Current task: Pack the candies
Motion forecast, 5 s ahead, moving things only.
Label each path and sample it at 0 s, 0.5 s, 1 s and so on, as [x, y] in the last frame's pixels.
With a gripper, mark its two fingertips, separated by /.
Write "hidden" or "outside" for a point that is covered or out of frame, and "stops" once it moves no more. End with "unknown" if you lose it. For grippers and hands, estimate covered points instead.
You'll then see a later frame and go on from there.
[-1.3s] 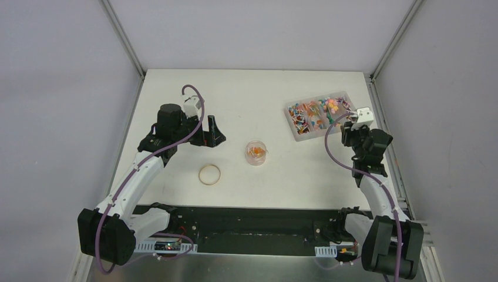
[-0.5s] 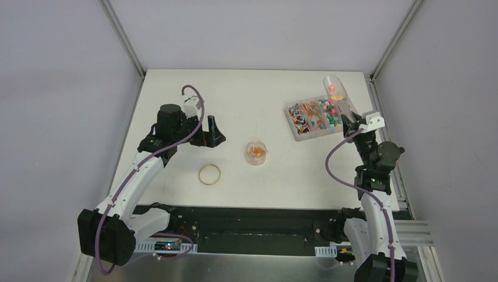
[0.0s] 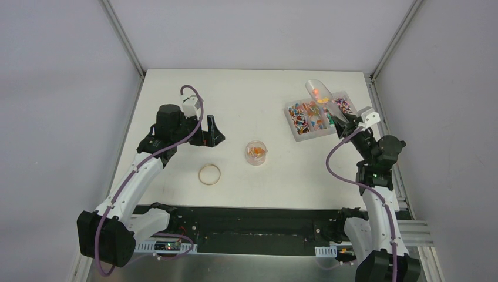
clear plastic scoop: [324, 99] [310, 114] [295, 128] [280, 143] [280, 146] [280, 145] [289, 136] [309, 125] [328, 113] [333, 110] [333, 110]
robot's right gripper: [333, 115]/[338, 112] [307, 129]/[310, 124] [299, 138]/[301, 133] [295, 147]/[296, 142] [293, 151]/[295, 146] [294, 148]/[295, 143] [297, 135]/[299, 130] [336, 113]/[341, 110] [343, 117]/[348, 115] [343, 121]/[348, 120] [340, 122]/[345, 121]

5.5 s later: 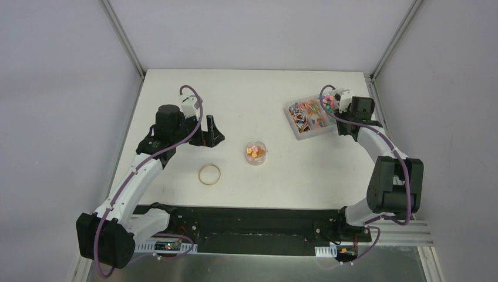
clear plastic scoop: [333, 110] [334, 112] [336, 112] [335, 111] [332, 107] [324, 106] [299, 118] [285, 124] [281, 136] [278, 150] [277, 147]
robot's right gripper: [340, 128]/[344, 126] [339, 130]/[344, 129] [341, 130]/[345, 130] [341, 128]/[346, 127] [338, 124]/[343, 123] [330, 124]/[335, 123] [311, 132]/[315, 130] [301, 135]/[304, 131] [299, 149]/[301, 144] [298, 155]/[299, 150] [295, 156]/[297, 151]

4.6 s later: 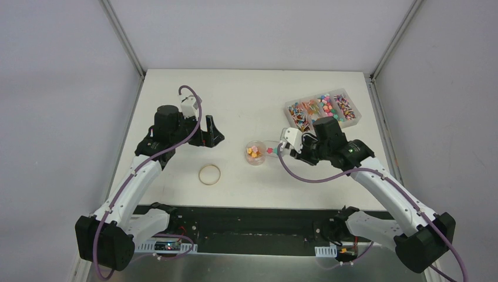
clear plastic scoop: [277, 150] [277, 146] [277, 143] [277, 140] [306, 122] [331, 107] stops
robot's right gripper: [297, 156]/[298, 151] [295, 155]/[297, 150] [295, 154]/[296, 149] [298, 147]/[299, 141] [328, 116]/[332, 112] [350, 113]/[354, 110] [345, 119]/[349, 117] [343, 122]/[347, 120] [340, 123]/[344, 121] [338, 126]/[342, 124] [339, 128]/[344, 126]

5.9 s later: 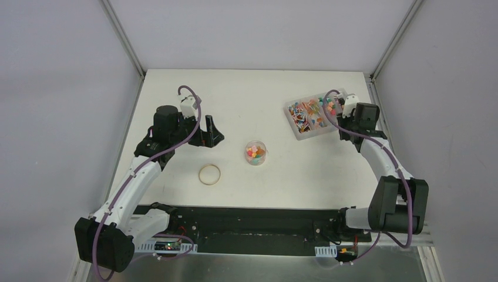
clear plastic scoop: [334, 109] [335, 109] [330, 108] [318, 107] [295, 114] [279, 120] [274, 131] [275, 141] [274, 148] stops
robot's right gripper: [341, 131]/[346, 129] [343, 129]/[348, 128] [338, 124]/[343, 123] [326, 126]/[330, 124] [306, 130]/[310, 127] [295, 133]/[298, 129] [294, 142]/[296, 137] [297, 149]/[299, 144] stops

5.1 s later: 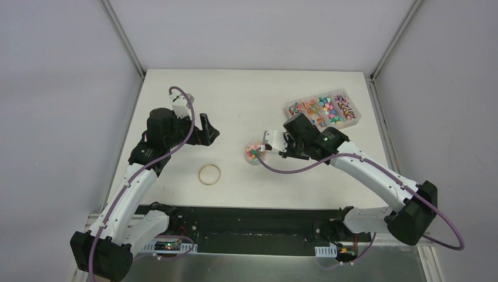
clear plastic scoop: [269, 146] [273, 139] [277, 124] [273, 119] [274, 124] [277, 125] stops
gold-rimmed jar lid: [209, 175] [209, 175] [209, 175] [209, 175] [209, 175] [209, 175] [209, 175] [211, 175] [215, 173] [225, 164] [234, 153]
robot's left gripper: [199, 128]/[219, 131] [199, 128]/[219, 131] [199, 128]/[219, 131] [189, 129]/[211, 128] [193, 138]/[213, 133] [202, 155]/[217, 151] [201, 166]/[215, 162] [201, 167]/[212, 164] [207, 168]/[212, 167] [216, 166]/[216, 166] [228, 152]/[228, 152]
robot's right gripper: [298, 151]/[299, 146] [299, 149]/[300, 144] [298, 136]/[301, 132] [283, 132]/[288, 129] [278, 136]/[282, 134] [281, 131]/[285, 129] [283, 132]/[288, 130] [272, 130]/[286, 122] [273, 122]/[289, 112] [268, 126]/[282, 116] [261, 136]/[272, 122]

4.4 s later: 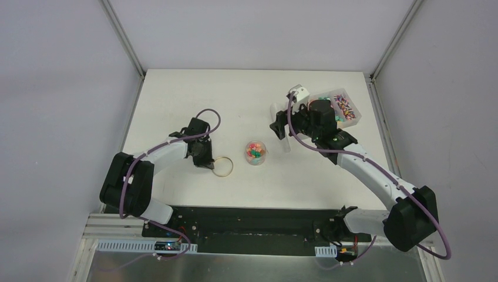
gold-rimmed jar lid: [223, 166] [233, 155] [239, 143] [239, 140] [239, 145] [238, 149] [238, 151] [239, 151] [245, 137] [251, 126] [256, 140]
robot's left gripper: [213, 166]/[213, 166] [225, 157]/[225, 157] [233, 139]/[233, 139] [232, 133]/[232, 133] [232, 136]/[232, 136] [232, 138]/[232, 138] [232, 140]/[232, 140] [228, 132]/[232, 144] [212, 121]/[227, 139] [182, 123]/[206, 131] [169, 124]/[195, 129]
robot's right gripper: [271, 125]/[286, 116] [263, 137]/[275, 123] [250, 131]/[257, 124] [245, 139]/[244, 133] [241, 150]/[237, 145] [240, 154]/[234, 149] [238, 152]/[233, 148] [239, 153]/[233, 148] [244, 136]/[242, 135] [243, 125]/[254, 124] [247, 139]/[264, 134]

